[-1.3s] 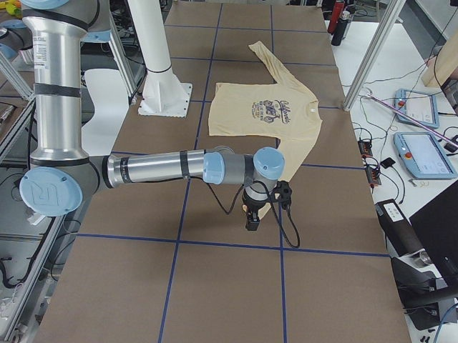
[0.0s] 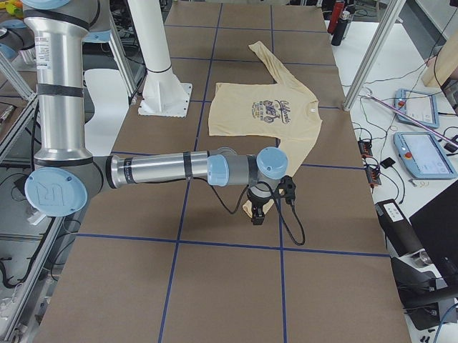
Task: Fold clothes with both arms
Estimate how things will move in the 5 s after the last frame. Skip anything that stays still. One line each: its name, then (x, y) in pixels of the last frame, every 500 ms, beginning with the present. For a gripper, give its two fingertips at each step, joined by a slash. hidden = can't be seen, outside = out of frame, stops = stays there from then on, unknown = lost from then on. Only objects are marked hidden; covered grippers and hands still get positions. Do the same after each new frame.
robot's right gripper: (252, 197)/(254, 220) (261, 202)/(261, 225) (258, 206)/(257, 228) (256, 207)/(255, 227) (257, 210)/(257, 227) (258, 212)/(258, 227) (258, 215)/(258, 223) (260, 214)/(260, 214) (266, 186)/(266, 186) (282, 145)/(282, 145) (291, 110)/(291, 110)

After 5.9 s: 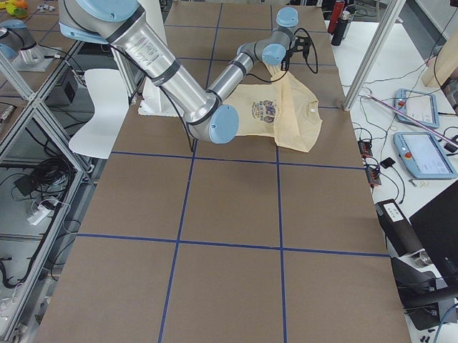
robot's left gripper: outside/(262, 3) (265, 0)/(262, 4) (266, 1)/(263, 5) (266, 1)/(263, 5) (267, 2)/(264, 5) (267, 14)/(263, 19) (264, 31)/(260, 36) (261, 38)/(257, 42) (259, 41)/(257, 43) stops
robot's right gripper: (284, 70)/(284, 70) (276, 62)/(276, 62) (269, 63)/(269, 63) (271, 65)/(271, 66) (272, 55)/(271, 67) (281, 69)/(277, 84) (282, 103)/(278, 119) (282, 121)/(278, 137) stops

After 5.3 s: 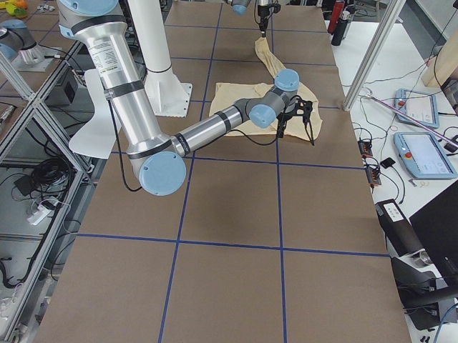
robot's left gripper: (263, 38)/(263, 38) (274, 37)/(274, 37) (279, 51)/(279, 51) (285, 68)/(285, 68) (286, 82)/(286, 82) (280, 94)/(280, 94) (278, 100)/(278, 100) (279, 102)/(279, 102) (280, 103)/(280, 104) (276, 95)/(278, 100) (268, 72)/(266, 76)
robot's right gripper: (284, 121)/(281, 136) (289, 131)/(287, 150) (290, 144)/(288, 162) (289, 152)/(288, 171) (289, 153)/(288, 172) (289, 152)/(288, 171) (289, 152)/(287, 170) (289, 151)/(287, 170) (289, 152)/(287, 171) (288, 148)/(286, 166) (273, 128)/(266, 144)

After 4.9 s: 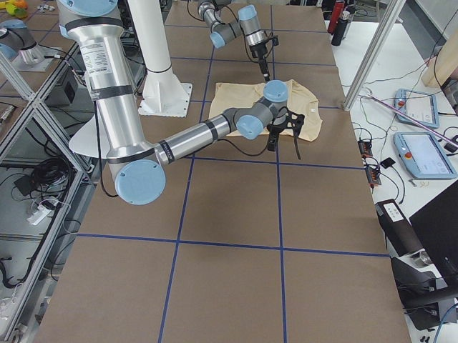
robot's left gripper: (269, 78)/(268, 83) (266, 56)/(262, 61) (262, 43)/(258, 47) (260, 40)/(257, 44) (260, 40)/(257, 43) (259, 40)/(256, 44) (259, 40)/(256, 44) (259, 40)/(256, 44) (257, 42)/(256, 45) (247, 47)/(250, 49) (221, 68)/(226, 71)
robot's right gripper: (279, 133)/(274, 151) (255, 117)/(246, 132) (235, 116)/(225, 128) (222, 123)/(212, 134) (219, 124)/(209, 134) (218, 126)/(209, 135) (216, 129)/(211, 135) (214, 132)/(214, 132) (211, 132)/(211, 132) (205, 133)/(205, 133) (204, 133)/(204, 133)

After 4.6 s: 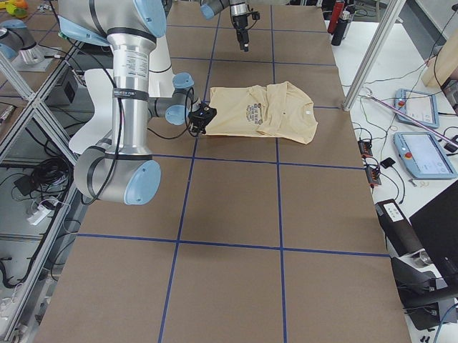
pale yellow long-sleeve printed shirt: (263, 113) (263, 113) (263, 113) (262, 113) (262, 113) (262, 114) (259, 113) (255, 112) (252, 111) (259, 111) (267, 111)
robot's left gripper: (243, 50)/(247, 52) (217, 70)/(223, 73) (208, 83)/(212, 86) (209, 86)/(212, 89) (209, 88)/(213, 92) (210, 90)/(212, 92) (213, 85)/(213, 85) (212, 75)/(212, 75) (208, 71)/(208, 71) (216, 65)/(216, 65) (246, 63)/(246, 63)
robot's right gripper: (204, 133)/(204, 133) (204, 133)/(204, 133) (204, 133)/(204, 133) (204, 135)/(204, 135) (204, 135)/(204, 135) (204, 135)/(204, 135) (204, 135)/(204, 135) (201, 131)/(201, 131) (193, 125)/(193, 125) (203, 116)/(203, 116) (237, 115)/(236, 115)

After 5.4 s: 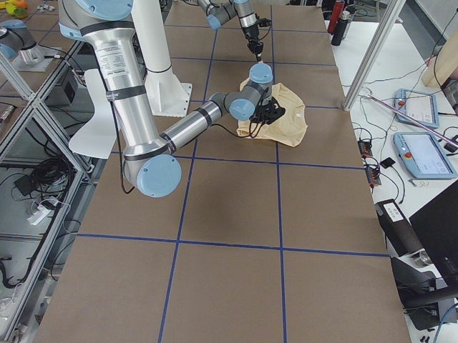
robot's left gripper: (259, 62)/(259, 62) (271, 67)/(271, 67) (281, 74)/(281, 74) (288, 79)/(288, 79) (290, 81)/(290, 81) (290, 82)/(290, 82) (289, 81)/(292, 82) (291, 76)/(297, 77) (293, 71)/(299, 71) stops
robot's right gripper: (262, 123)/(262, 123) (283, 125)/(283, 125) (292, 131)/(292, 131) (291, 134)/(291, 134) (292, 136)/(292, 136) (293, 134)/(293, 134) (298, 131)/(294, 134) (303, 126)/(290, 136) (274, 124)/(262, 136) (259, 126)/(249, 136) (255, 131)/(247, 139)

